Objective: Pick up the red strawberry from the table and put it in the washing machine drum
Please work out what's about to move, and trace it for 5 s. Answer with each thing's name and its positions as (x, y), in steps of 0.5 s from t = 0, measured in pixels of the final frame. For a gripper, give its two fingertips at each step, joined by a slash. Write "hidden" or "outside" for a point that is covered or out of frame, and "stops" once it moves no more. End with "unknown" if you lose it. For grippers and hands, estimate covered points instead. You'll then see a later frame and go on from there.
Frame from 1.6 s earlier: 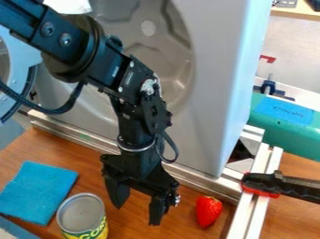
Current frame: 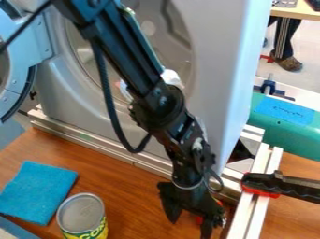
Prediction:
red strawberry: (208, 211) (208, 211) (208, 211) (207, 210) (186, 197) (136, 140) (115, 103) (121, 90) (136, 88) (143, 91) (148, 95)
black robot gripper: (173, 223)/(206, 237) (179, 229)/(212, 237) (185, 222)/(218, 237) (190, 219)/(218, 234) (168, 205)/(197, 218) (119, 151)/(152, 158) (101, 115)/(132, 116) (108, 102)/(137, 102) (124, 101)/(151, 99) (131, 103)/(158, 100) (134, 106)/(162, 103)

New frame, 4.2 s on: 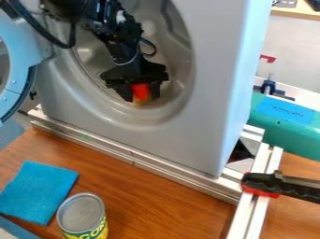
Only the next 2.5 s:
red strawberry: (141, 89) (145, 93) (150, 97) (153, 95) stops
black robot gripper: (129, 102)/(155, 99) (132, 104)/(160, 102) (135, 107)/(164, 104) (124, 100)/(159, 97) (90, 133)/(128, 136) (59, 167)/(100, 177)

